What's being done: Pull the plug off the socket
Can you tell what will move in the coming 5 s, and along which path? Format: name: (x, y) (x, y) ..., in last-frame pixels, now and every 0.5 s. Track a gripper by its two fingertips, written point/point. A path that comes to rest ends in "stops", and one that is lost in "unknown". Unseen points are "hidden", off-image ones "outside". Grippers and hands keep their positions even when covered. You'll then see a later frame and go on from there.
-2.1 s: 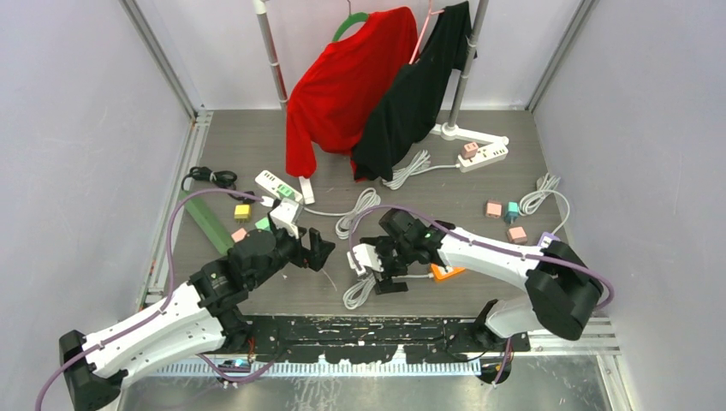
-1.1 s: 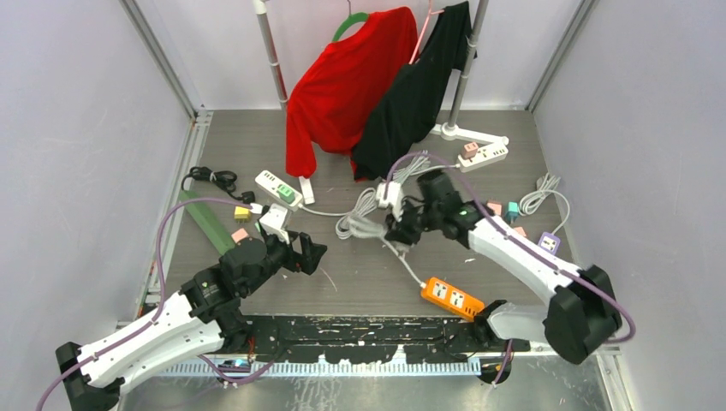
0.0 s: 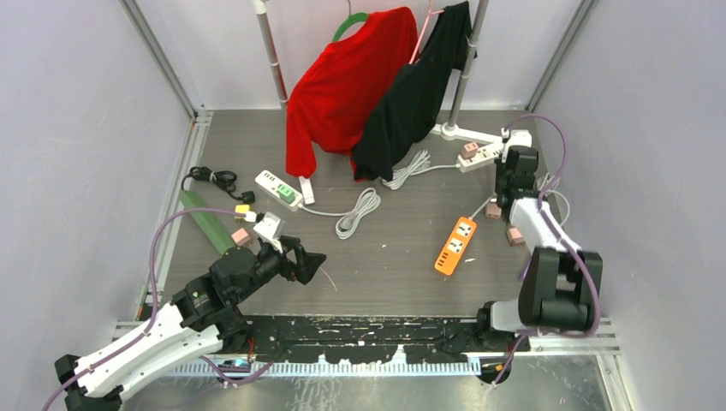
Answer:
orange power strip: (455, 245) (468, 229) stops
white power strip: (482, 157) (482, 157) (482, 157) (482, 157) (482, 157) (482, 157) (475, 163) (452, 188) (419, 227) (403, 250) (403, 252)
pink plug: (470, 150) (470, 150) (470, 150) (470, 150) hidden hidden hidden hidden hidden hidden (392, 252)
white power strip with green plug: (279, 188) (279, 188) (279, 188) (279, 188) (279, 188) (279, 188) (279, 188) (279, 188) (272, 191) (264, 194) (264, 194)
robot's left gripper: (302, 240)/(326, 254) (303, 242)/(326, 257) (305, 244)/(328, 258) (306, 244)/(329, 258) (308, 245)/(331, 259) (308, 244)/(331, 258) (309, 244)/(332, 257) (309, 245)/(332, 257) (310, 244)/(333, 257) (310, 244)/(333, 256) (325, 248)/(348, 261)
robot's right gripper: (508, 180)/(514, 180) (504, 166)/(524, 166) (475, 156)/(503, 147) (453, 156)/(479, 151) (457, 157)/(479, 152) (456, 157)/(474, 152) (458, 159)/(469, 154) (440, 189)/(448, 182) (403, 243)/(409, 230) (390, 274)/(395, 248) (411, 257)/(413, 227)

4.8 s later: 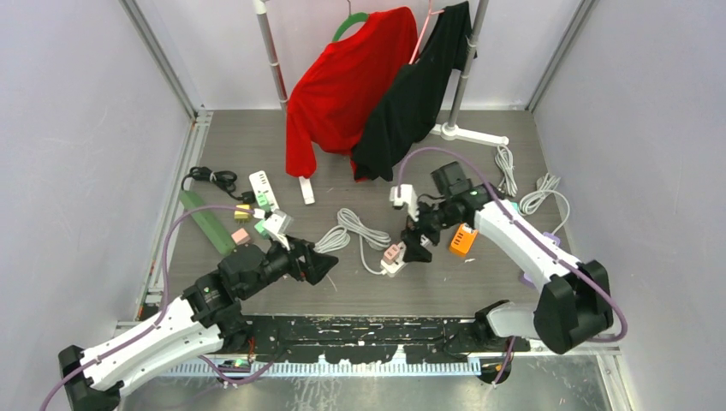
white power strip: (403, 252) (403, 252) (404, 253) (412, 259) stops
robot's left gripper: (316, 245)/(338, 257) (335, 255)/(357, 268) (343, 253)/(363, 266) (352, 242)/(369, 263) (376, 254)/(388, 287) (373, 260)/(384, 293) (377, 258)/(389, 291) (383, 253)/(397, 283) (390, 258)/(400, 277) stops
robot's right gripper: (403, 259)/(407, 231) (416, 263)/(408, 231) (419, 257)/(409, 230) (427, 265)/(417, 244) (428, 274)/(416, 249) (405, 269)/(395, 239) (397, 269)/(391, 252) (397, 265)/(393, 255) stops

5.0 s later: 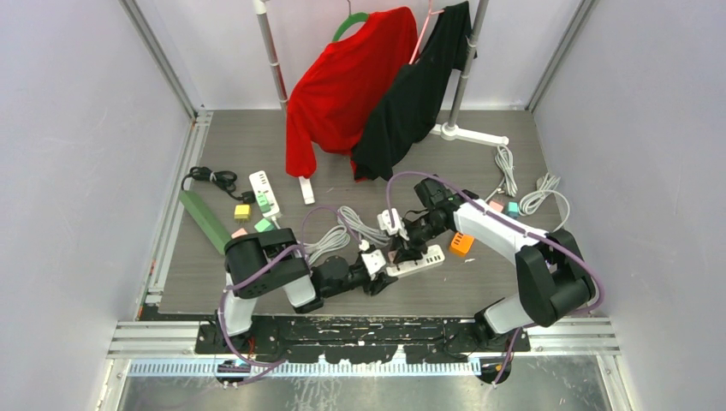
pink plug: (397, 258) (396, 258) (398, 255) (398, 257) (397, 259) (399, 255) (394, 258) (413, 233) (417, 222) (409, 215) (403, 222)
robot's left gripper: (389, 260)/(397, 275) (389, 260)/(396, 275) (390, 258)/(397, 273) (388, 261)/(394, 276) (389, 260)/(396, 275) (389, 258)/(396, 273) (386, 261)/(393, 275) (375, 247)/(391, 274) (347, 231)/(370, 256) (345, 226)/(372, 242) (368, 220)/(399, 241)
robot's right gripper: (394, 260)/(392, 251) (394, 263)/(391, 254) (399, 258)/(396, 249) (391, 262)/(389, 253) (396, 263)/(393, 253) (398, 257)/(396, 248) (393, 265)/(390, 255) (414, 233)/(413, 225) (417, 220)/(416, 215) (408, 208)/(412, 205) (400, 217)/(405, 218)

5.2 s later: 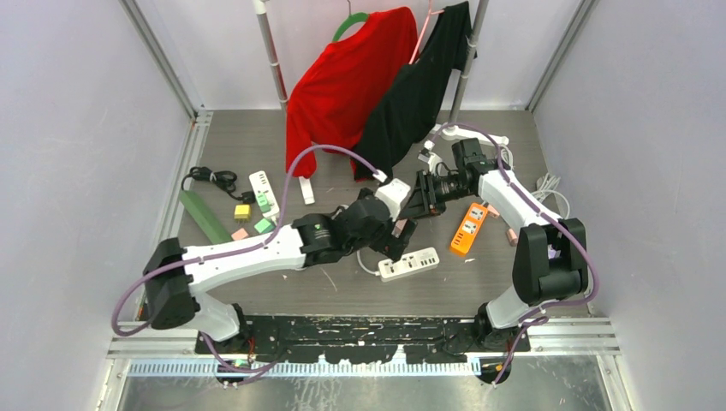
pink plug: (402, 225) hidden hidden hidden hidden hidden hidden hidden (254, 253) hidden hidden
robot's left gripper: (378, 221)/(408, 242) (384, 222)/(409, 239) (394, 223)/(406, 231) (388, 224)/(401, 233) (345, 232)/(359, 238) (274, 230)/(288, 227) (252, 248)/(264, 239) (242, 263)/(269, 243) (252, 255)/(280, 234) (282, 249)/(303, 234) (305, 239)/(319, 227)
robot's right gripper: (400, 217)/(404, 218) (399, 218)/(403, 219) (399, 219)/(402, 220) (396, 220)/(405, 222) (397, 222)/(406, 223) (397, 223)/(407, 224) (397, 224)/(407, 224) (398, 224)/(408, 225) (399, 224)/(409, 225) (401, 225)/(409, 225) (407, 241)/(410, 227)

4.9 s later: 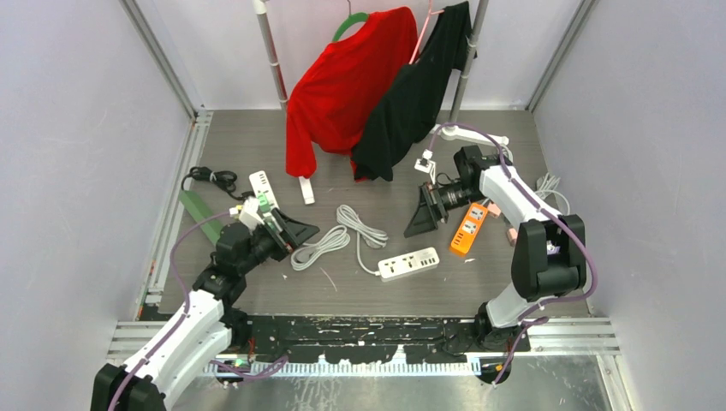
white power strip: (408, 263) (408, 263) (408, 263) (415, 254) (446, 221) (492, 176) stops
robot's left gripper: (302, 240)/(317, 227) (308, 233)/(320, 225) (308, 233)/(320, 225) (306, 234)/(318, 228) (303, 240)/(316, 235) (298, 246)/(313, 242) (290, 250)/(311, 243) (283, 243)/(308, 236) (275, 237)/(303, 227) (273, 241)/(299, 225) (280, 239)/(291, 230)
robot's right gripper: (404, 234)/(409, 227) (411, 279)/(406, 251) (410, 278)/(404, 253) (411, 271)/(408, 253) (448, 221)/(452, 202) (486, 182)/(495, 168) (481, 181)/(498, 162) (464, 163)/(487, 144) (434, 190)/(452, 179) stops

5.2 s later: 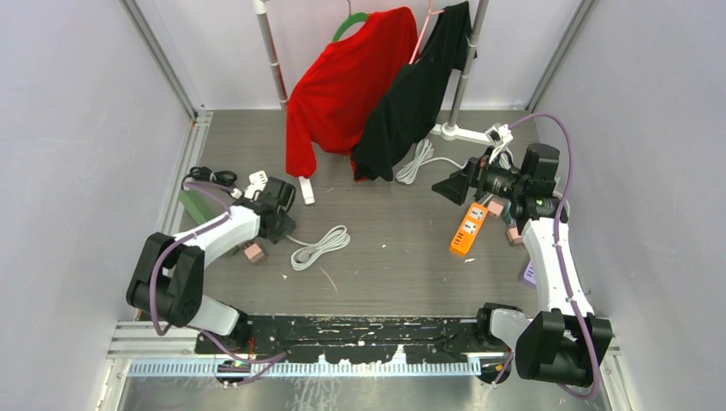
white power strip with green plug: (264, 194) (265, 194) (280, 201) (310, 215) (355, 213) stops
robot's left gripper: (282, 236)/(289, 231) (285, 234)/(290, 231) (292, 231)/(293, 230) (331, 246)/(332, 245) (382, 248)/(383, 247) (392, 251)/(411, 240) (393, 237)/(417, 233) (331, 243)/(356, 255) (301, 243)/(327, 257) (297, 249)/(324, 261) (302, 251)/(328, 266)
robot's right gripper: (434, 185)/(450, 175) (434, 185)/(450, 175) (434, 185)/(450, 175) (434, 185)/(450, 175) (434, 186)/(450, 176) (434, 188)/(450, 178) (434, 191)/(449, 180) (432, 196)/(445, 181) (393, 225)/(404, 201) (362, 228)/(378, 205) (360, 226)/(366, 216)

